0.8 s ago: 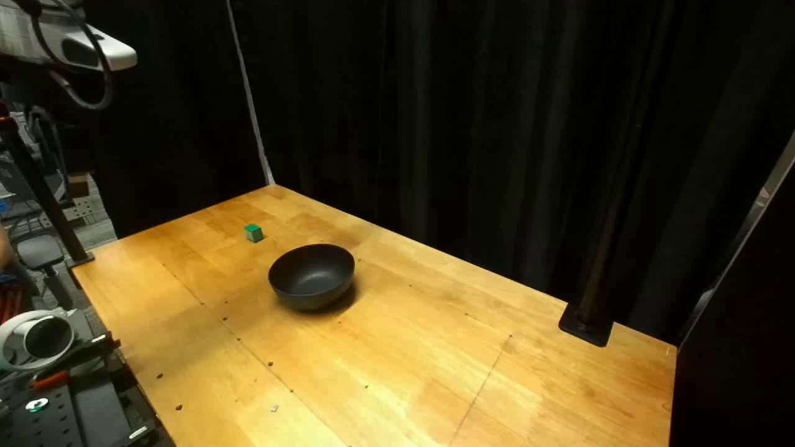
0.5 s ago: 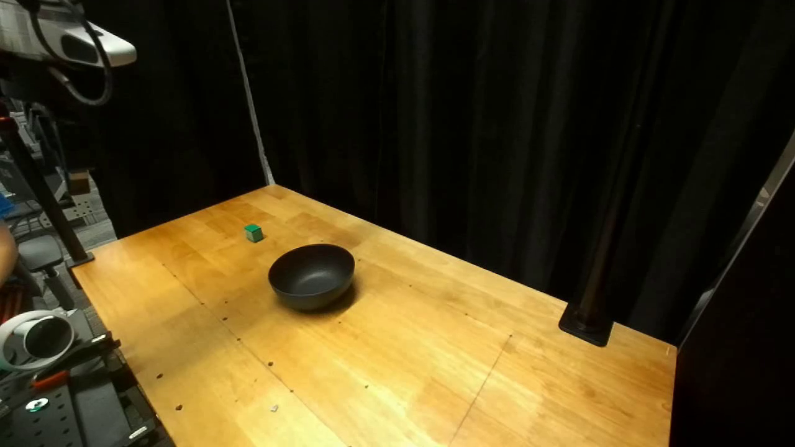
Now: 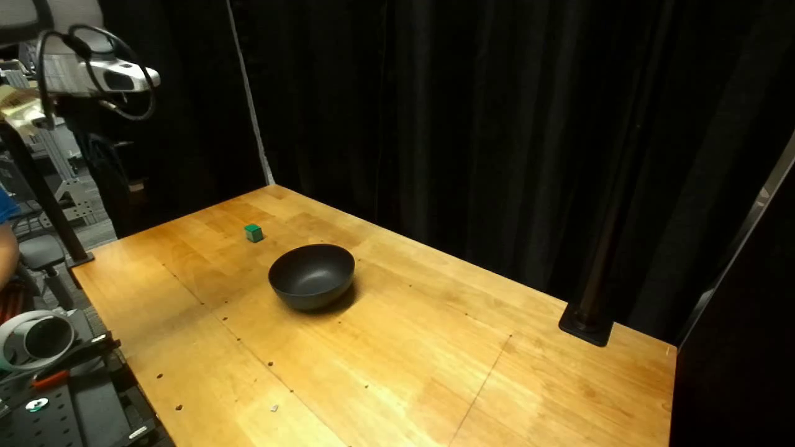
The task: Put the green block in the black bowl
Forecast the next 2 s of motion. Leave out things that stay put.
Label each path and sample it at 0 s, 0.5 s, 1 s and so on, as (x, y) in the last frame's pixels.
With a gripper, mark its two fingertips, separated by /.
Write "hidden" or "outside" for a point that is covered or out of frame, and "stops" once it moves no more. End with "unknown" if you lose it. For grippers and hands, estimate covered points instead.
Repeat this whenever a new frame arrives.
black robot gripper: (142, 214)/(140, 196) (201, 212)/(186, 200) (223, 220)/(209, 210) (242, 229)/(231, 220) (261, 237)/(252, 231)

